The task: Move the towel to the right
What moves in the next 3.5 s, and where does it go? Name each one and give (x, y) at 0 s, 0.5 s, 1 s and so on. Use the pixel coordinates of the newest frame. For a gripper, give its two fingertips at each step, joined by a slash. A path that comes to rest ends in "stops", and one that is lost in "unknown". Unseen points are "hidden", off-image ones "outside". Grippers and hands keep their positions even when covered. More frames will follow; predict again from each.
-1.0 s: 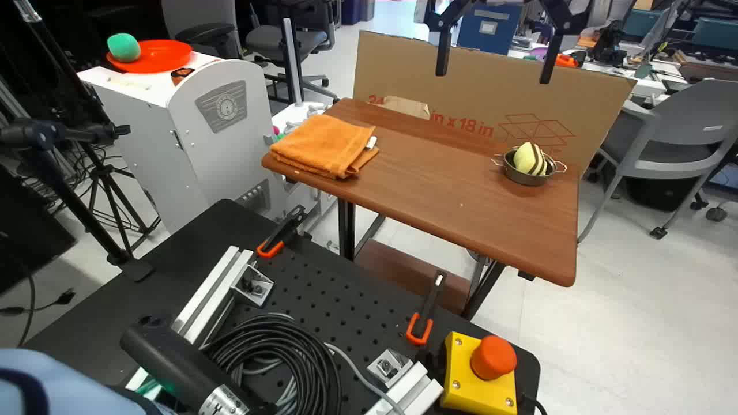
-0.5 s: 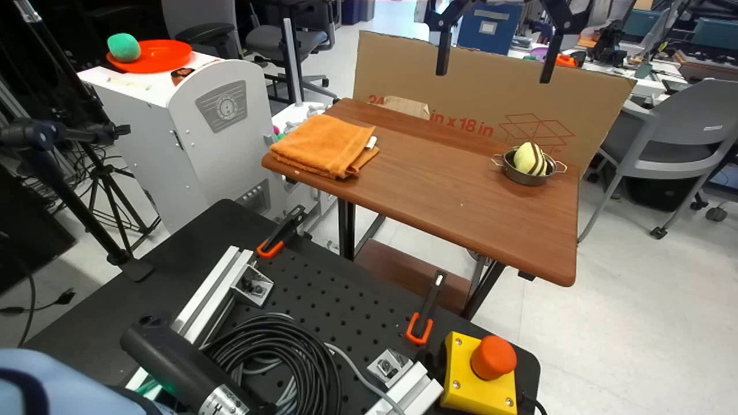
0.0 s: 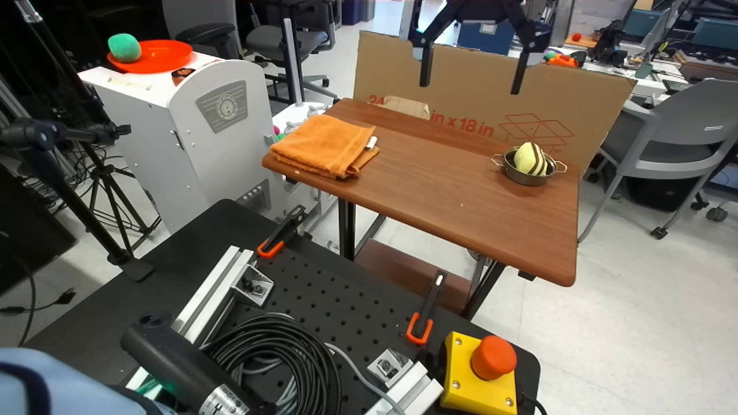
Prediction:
folded orange towel: (325, 146) (325, 146) (333, 149) (344, 152) (354, 155) (410, 178) (426, 187) (415, 181)
black two-finger robot gripper: (423, 85)/(514, 93) (328, 94)/(389, 106) (314, 113)/(364, 124) (320, 135)/(364, 144) (327, 156)/(364, 164) (379, 180)/(419, 189) (393, 180)/(439, 189) (377, 157)/(431, 160)

